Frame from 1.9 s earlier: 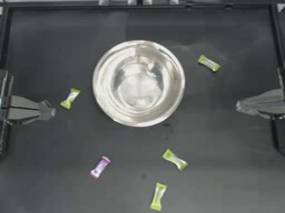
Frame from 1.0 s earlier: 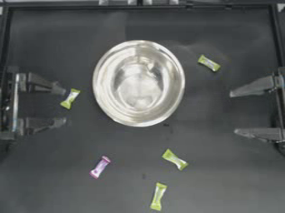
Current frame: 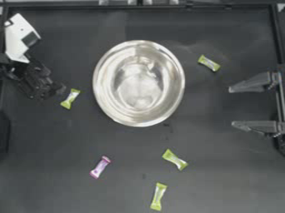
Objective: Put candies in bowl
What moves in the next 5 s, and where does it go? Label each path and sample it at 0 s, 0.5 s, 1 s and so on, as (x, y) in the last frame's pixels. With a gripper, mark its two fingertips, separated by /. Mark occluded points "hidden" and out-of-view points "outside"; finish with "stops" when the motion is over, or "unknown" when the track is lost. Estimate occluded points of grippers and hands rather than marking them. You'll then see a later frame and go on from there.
green wrapped candy: (70, 99) (70, 99) (70, 99) (70, 99) (70, 99) (70, 99) (71, 97) (73, 95) (76, 93) (96, 83) (117, 74)
left gripper: (55, 84)/(65, 89) (60, 89)/(67, 94) (63, 91)/(72, 97) (66, 93)/(76, 99) (67, 95)/(77, 102) (67, 96)/(76, 102) (69, 95)/(76, 100) (71, 93)/(76, 97) (74, 91)/(78, 94) (95, 81)/(99, 84) (117, 72)/(120, 75)

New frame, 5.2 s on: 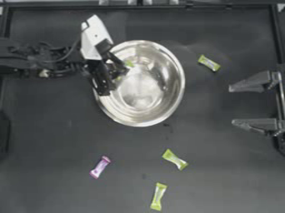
green wrapped candy: (123, 71) (133, 81) (139, 86) stops
left gripper: (123, 68)/(126, 72) (130, 64)/(136, 80) (126, 58)/(135, 83) (105, 60)/(114, 87) (95, 67)/(102, 94) (88, 71)/(96, 97) (88, 79)/(94, 106) (88, 82)/(94, 109) stops
right gripper: (229, 88)/(232, 122) (229, 85)/(230, 117) (228, 77)/(226, 104) (226, 55)/(220, 78) (222, 43)/(213, 60) (214, 52)/(207, 63) (212, 56)/(206, 67) (211, 58)/(205, 70) (211, 59)/(205, 71) (210, 61)/(206, 68) (211, 56)/(209, 60)

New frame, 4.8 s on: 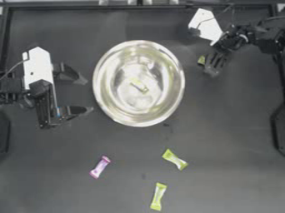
green wrapped candy: (139, 86) (139, 86) (137, 86) (135, 86) stops
green wrapped candy: (209, 64) (210, 52) (189, 63) (169, 73) (148, 84) stops
left gripper: (88, 82)/(94, 109) (87, 82)/(93, 109) (86, 83)/(92, 110) (86, 84)/(91, 110) (85, 85)/(90, 111) (75, 102)/(85, 123) (77, 125)/(88, 140) (82, 149)/(94, 158) (89, 161)/(103, 169) (93, 164)/(106, 172) (94, 164)/(107, 173)
right gripper: (210, 62)/(208, 66) (212, 50)/(209, 55) (191, 55)/(188, 64) (171, 60)/(166, 73) (150, 65)/(144, 83) (160, 60)/(153, 83) (178, 70)/(172, 95) (197, 84)/(192, 111) (208, 95)/(203, 122) (209, 99)/(203, 127) (207, 100)/(202, 128)

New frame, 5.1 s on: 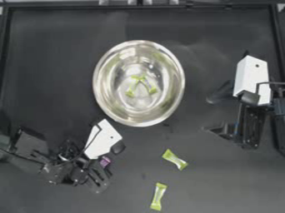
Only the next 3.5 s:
purple wrapped candy: (100, 167) (100, 167) (100, 167) (101, 167) (103, 163) (109, 136) (119, 97) (125, 72)
left gripper: (94, 164)/(107, 173) (95, 165)/(108, 174) (98, 166)/(104, 171) (99, 167)/(103, 170) (100, 162)/(104, 164) (107, 134)/(111, 138) (117, 95)/(121, 98) (123, 70)/(127, 73)

